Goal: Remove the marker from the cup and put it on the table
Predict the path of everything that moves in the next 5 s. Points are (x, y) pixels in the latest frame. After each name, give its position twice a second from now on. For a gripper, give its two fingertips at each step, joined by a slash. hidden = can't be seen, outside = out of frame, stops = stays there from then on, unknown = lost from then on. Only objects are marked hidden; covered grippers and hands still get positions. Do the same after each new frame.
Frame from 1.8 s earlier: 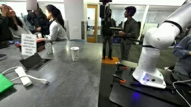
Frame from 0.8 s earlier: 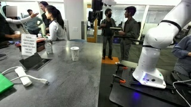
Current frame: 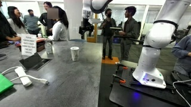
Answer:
gripper: (89, 36)/(82, 38) (85, 40)/(79, 42) (82, 40)/(76, 42) (83, 40)/(76, 42) (82, 42)/(75, 43) (79, 44)/(74, 45) (77, 47)/(72, 48) (76, 48)/(72, 49) (76, 49)/(72, 49) (77, 50)/(73, 51) (76, 51)/(73, 52)

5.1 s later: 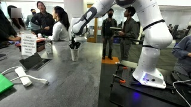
white marker with blue cap: hidden hidden hidden (74, 49) (74, 45) (80, 48) (86, 52) (90, 56) (88, 58) (89, 60) (90, 60)
gripper: (76, 51)/(73, 52) (76, 51)/(74, 51) (75, 49)/(73, 50) (74, 45)/(73, 45) (74, 40)/(72, 40) (79, 37)/(78, 37) (90, 45)/(88, 44) (92, 52)/(90, 52) (89, 55)/(87, 55) (91, 55)/(87, 55) (90, 50)/(83, 50)

